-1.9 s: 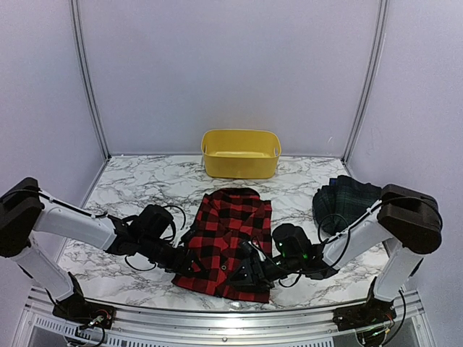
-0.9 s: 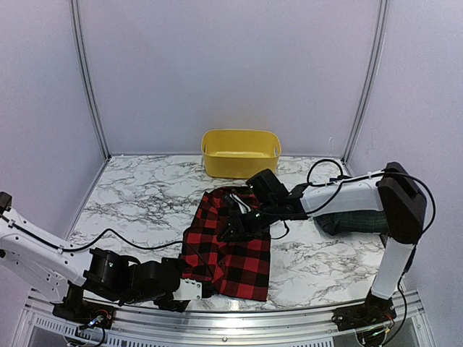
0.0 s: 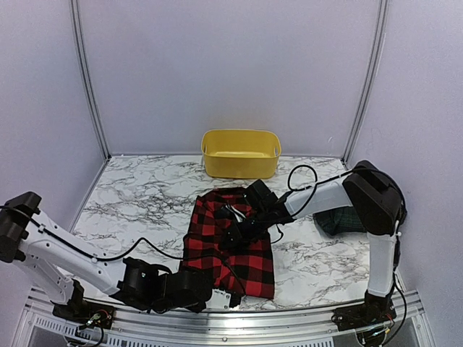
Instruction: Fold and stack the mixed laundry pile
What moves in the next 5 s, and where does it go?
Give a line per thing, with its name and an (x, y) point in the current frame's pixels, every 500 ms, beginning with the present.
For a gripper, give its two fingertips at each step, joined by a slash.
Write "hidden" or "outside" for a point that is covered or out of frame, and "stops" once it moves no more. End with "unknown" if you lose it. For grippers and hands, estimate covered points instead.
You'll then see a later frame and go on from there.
red and black plaid shirt: (228, 245) (235, 264) (227, 268) (219, 271) (224, 267) (225, 260) (226, 255) (226, 252) (226, 246) stops
robot's left gripper: (214, 282)/(214, 283) (208, 291)/(208, 292) (206, 275)/(206, 275) (205, 266)/(205, 267) (213, 243)/(213, 243) (217, 229)/(217, 229) (218, 224)/(218, 225) (219, 222)/(219, 222) (219, 218)/(219, 218) (196, 190)/(210, 203) (183, 210)/(198, 209)
robot's right gripper: (219, 248)/(221, 248) (215, 243)/(219, 243) (202, 295)/(206, 294) (210, 214)/(217, 214) (219, 237)/(222, 237) (220, 239)/(222, 240) (224, 209)/(227, 211) (230, 227)/(232, 228) (230, 223)/(235, 226) (271, 171)/(282, 177) (262, 214)/(272, 218)

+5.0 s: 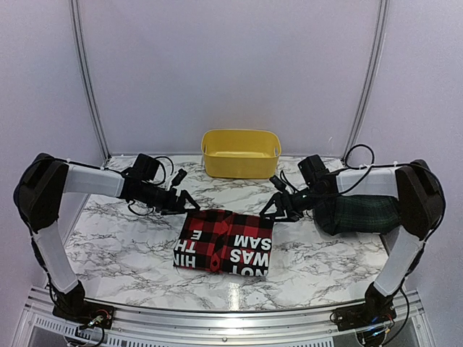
red and black plaid shirt: (224, 243) (224, 243) (224, 242) (219, 234) (219, 234) (220, 233) stops
robot's left gripper: (185, 211)/(199, 209) (195, 211)/(198, 210) (196, 209)/(196, 209) (188, 203)/(188, 203) (189, 211)/(189, 211) (160, 160)/(179, 156) (183, 184)/(199, 175) (207, 220)/(222, 208) (203, 204)/(215, 192) (195, 242)/(208, 229) (196, 209)/(216, 217)
robot's right gripper: (261, 215)/(271, 219) (258, 221)/(270, 224) (263, 221)/(263, 221) (257, 211)/(257, 211) (256, 216)/(256, 216) (266, 152)/(282, 152) (241, 184)/(252, 194) (229, 205)/(239, 219) (227, 201)/(235, 212) (235, 240)/(241, 252) (259, 213)/(266, 225)

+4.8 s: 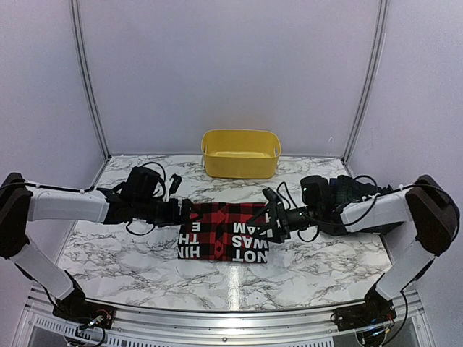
red and black plaid shirt: (223, 233) (223, 233) (223, 233) (226, 233) (229, 233) (234, 233) (244, 229) (258, 217) (258, 213) (242, 224) (230, 235)
robot's left gripper: (182, 219)/(203, 216) (237, 230)/(246, 246) (254, 251)/(257, 265) (261, 253)/(261, 253) (262, 248)/(262, 248) (253, 234)/(261, 249) (189, 210)/(214, 216) (167, 210)/(193, 209) (138, 210)/(163, 203) (151, 224)/(174, 219) (198, 240)/(216, 243)
robot's right gripper: (248, 223)/(254, 235) (267, 224)/(276, 236) (273, 234)/(283, 248) (266, 238)/(277, 254) (250, 228)/(256, 242) (250, 234)/(250, 234) (273, 222)/(273, 222) (307, 172)/(307, 172) (224, 232)/(230, 227) (218, 194)/(236, 192) (243, 229)/(256, 231)

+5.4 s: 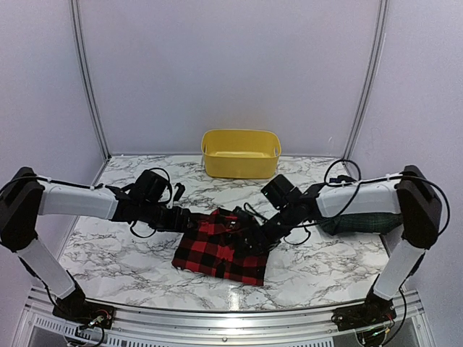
red and black plaid shirt: (224, 247) (224, 247) (224, 247) (224, 247) (223, 244) (221, 241) (220, 239) (221, 231) (222, 221) stops
robot's left gripper: (180, 225)/(196, 226) (191, 212)/(200, 211) (193, 221)/(200, 220) (196, 220)/(197, 220) (190, 214)/(190, 214) (189, 219)/(189, 219) (176, 199)/(198, 198) (190, 237)/(209, 234) (189, 215)/(209, 209) (181, 197)/(203, 193) (241, 217)/(258, 239)
robot's right gripper: (235, 256)/(246, 253) (270, 229)/(280, 229) (270, 239)/(275, 239) (271, 238)/(271, 238) (271, 225)/(271, 225) (270, 229)/(270, 229) (263, 199)/(276, 199) (241, 248)/(252, 253) (245, 216)/(258, 220) (253, 197)/(268, 200) (275, 202)/(289, 212)

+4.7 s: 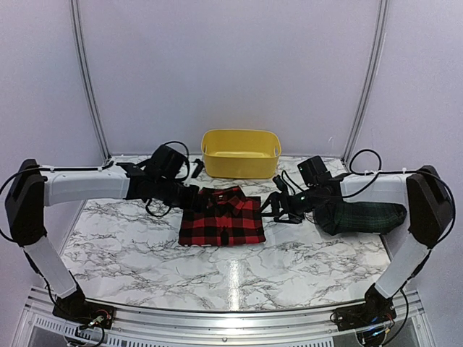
red and black plaid shirt: (222, 218) (222, 218) (222, 218) (226, 219) (225, 220) (224, 223) (244, 222) (285, 219) (322, 195) (345, 191) (353, 195)
robot's left gripper: (194, 202)/(217, 207) (248, 225)/(259, 245) (256, 238)/(256, 238) (259, 227)/(259, 227) (258, 230)/(258, 230) (259, 233)/(259, 233) (224, 192)/(242, 212) (213, 197)/(232, 214) (213, 200)/(231, 218) stops
robot's right gripper: (259, 213)/(275, 219) (278, 204)/(292, 215) (277, 214)/(291, 228) (260, 220)/(273, 238) (249, 211)/(261, 230) (244, 218)/(248, 227) (257, 212)/(257, 212) (301, 202)/(301, 202) (336, 178)/(336, 178) (362, 172)/(363, 172) (376, 177)/(376, 177)

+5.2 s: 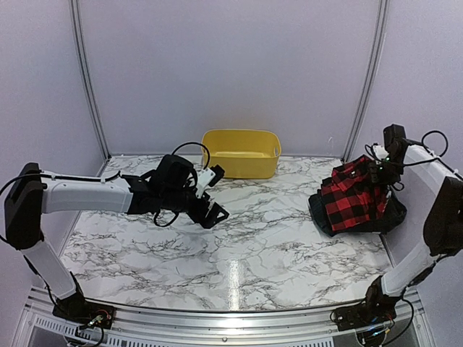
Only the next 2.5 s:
red and black plaid shirt: (354, 195) (363, 197) stops
robot's left gripper: (209, 198)/(227, 216) (195, 190)/(217, 201) (188, 188)/(211, 194) (170, 184)/(193, 183) (134, 166)/(155, 157) (121, 198)/(143, 190)
robot's right gripper: (371, 182)/(379, 181) (375, 161)/(399, 162) (368, 191)/(390, 199) (363, 182)/(380, 195) (342, 141)/(360, 151) (282, 175)/(300, 179)

